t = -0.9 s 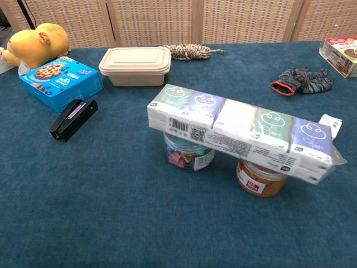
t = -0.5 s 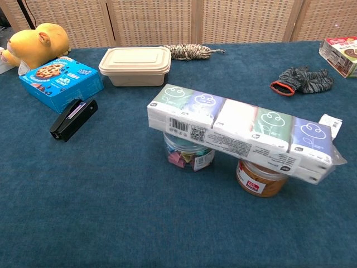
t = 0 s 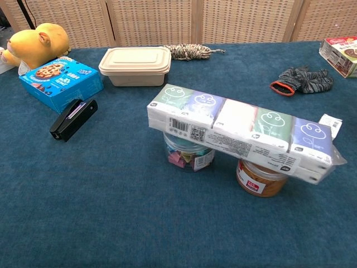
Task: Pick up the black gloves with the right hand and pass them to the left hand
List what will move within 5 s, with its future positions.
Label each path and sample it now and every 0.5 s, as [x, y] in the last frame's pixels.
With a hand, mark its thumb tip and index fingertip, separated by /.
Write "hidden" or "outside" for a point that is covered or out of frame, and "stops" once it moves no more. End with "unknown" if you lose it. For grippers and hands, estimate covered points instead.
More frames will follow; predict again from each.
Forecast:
dark knit gloves with orange cuff: [302, 82] [302, 82] [302, 82] [302, 82] [302, 82] [293, 74] [282, 59] [264, 54] [249, 48] [233, 42] [222, 45]
left robot hand: outside outside outside outside outside outside outside [41, 92]/[94, 9] [74, 88]/[127, 12] [124, 87]/[175, 20] [147, 89]/[195, 24]
right robot hand: outside [330, 83]/[305, 38] [313, 97]/[286, 58] [307, 92]/[280, 63] [299, 84]/[288, 73] [293, 72]/[284, 63] [293, 57]/[281, 45] [276, 53]/[264, 38] [259, 47]/[247, 31] [241, 40]/[230, 23] [230, 44]/[220, 25]

